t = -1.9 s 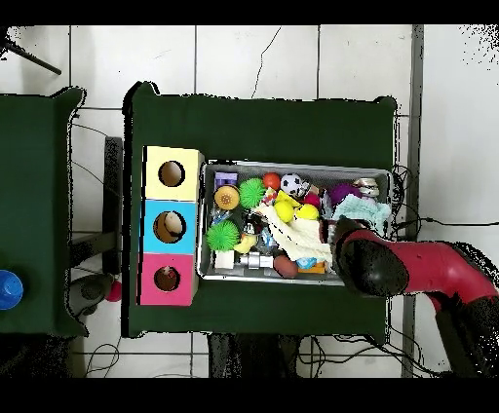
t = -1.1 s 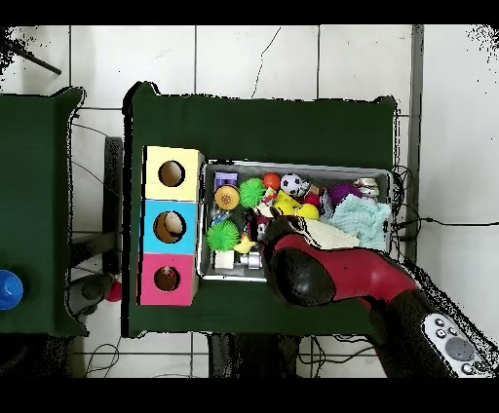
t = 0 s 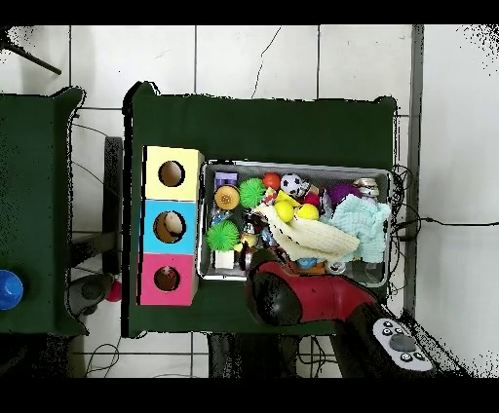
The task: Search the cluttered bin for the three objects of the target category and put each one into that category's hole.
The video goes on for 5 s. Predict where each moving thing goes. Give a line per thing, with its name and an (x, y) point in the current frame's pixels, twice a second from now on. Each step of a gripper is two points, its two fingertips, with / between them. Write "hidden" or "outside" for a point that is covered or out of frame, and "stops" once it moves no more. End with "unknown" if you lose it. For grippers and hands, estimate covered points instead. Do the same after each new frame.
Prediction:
gripper: (252, 242)/(267, 242) (257, 239)/(272, 239) (254, 228)/(269, 228) (250, 232)/(265, 231) (243, 238)/(257, 237) (234, 241)/(248, 240) (233, 249)/(247, 248) (235, 249)/(250, 248) (239, 249)/(253, 248) (242, 248)/(256, 247) (245, 246)/(259, 246)

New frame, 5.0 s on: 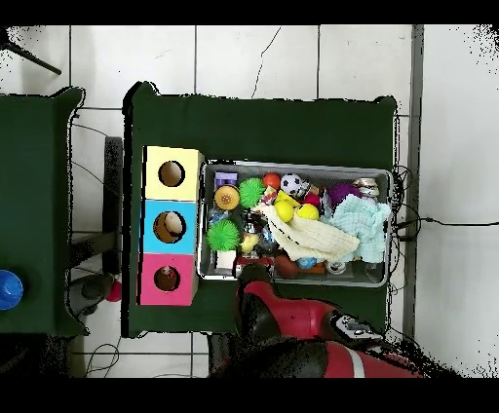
small yellow plush toy: (249, 242) (249, 242) (248, 242) (248, 241) (248, 240) (248, 238) (243, 245) (238, 249) (230, 248) (212, 254) (197, 264)
gripper: (245, 246)/(259, 246) (244, 244)/(258, 245) (242, 241)/(255, 242) (240, 240)/(254, 241) (247, 241)/(247, 241) (247, 238)/(247, 238) (244, 246)/(244, 246) (239, 253)/(239, 253) (233, 250)/(233, 250) (211, 257)/(211, 257) (196, 268)/(196, 268)

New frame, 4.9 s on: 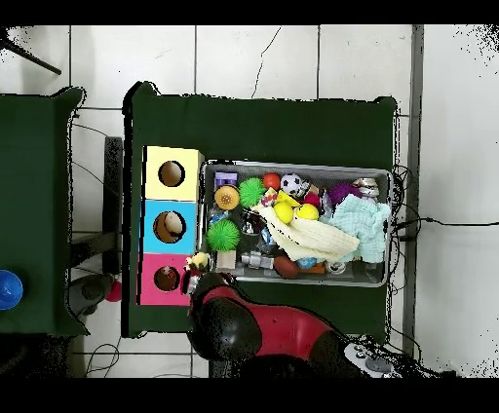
small yellow plush toy: (198, 261) (191, 274) (187, 275) (184, 276) (174, 282) (156, 297) (158, 303) (159, 306) (160, 304) (161, 301) (161, 299)
gripper: (200, 264)/(200, 264) (192, 278)/(192, 278) (187, 278)/(187, 278) (186, 279)/(186, 279) (178, 283)/(178, 283) (155, 300)/(155, 300) (155, 306)/(155, 306) (161, 311)/(161, 311) (161, 310)/(161, 310) (161, 306)/(161, 306) (161, 302)/(161, 302)

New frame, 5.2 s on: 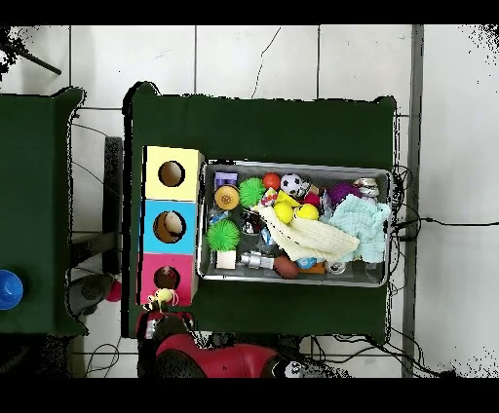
small yellow plush toy: (161, 298) (165, 294) (167, 293) (168, 292) (171, 284) (172, 274) (166, 273) stops
gripper: (162, 301)/(162, 301) (166, 298)/(166, 298) (166, 297)/(166, 297) (168, 296)/(168, 296) (171, 289)/(171, 289) (173, 278)/(173, 278) (167, 276)/(167, 276) (165, 278)/(165, 278) (164, 278)/(164, 278) (166, 278)/(166, 278) (157, 280)/(174, 280)

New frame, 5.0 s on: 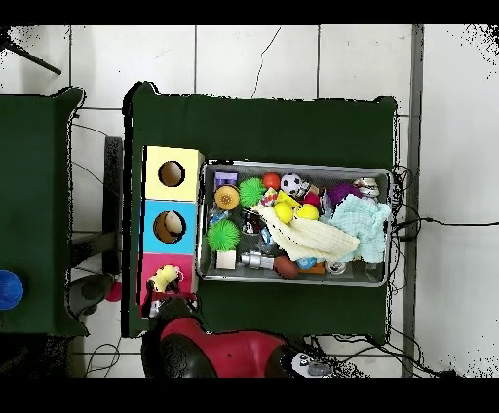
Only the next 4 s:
gripper: (157, 280)/(174, 280) (158, 279)/(174, 279) (163, 282)/(170, 282) (168, 281)/(168, 281) (173, 271)/(173, 271) (172, 267)/(172, 267) (170, 273)/(170, 273) (169, 279)/(169, 279) (172, 282)/(172, 282)

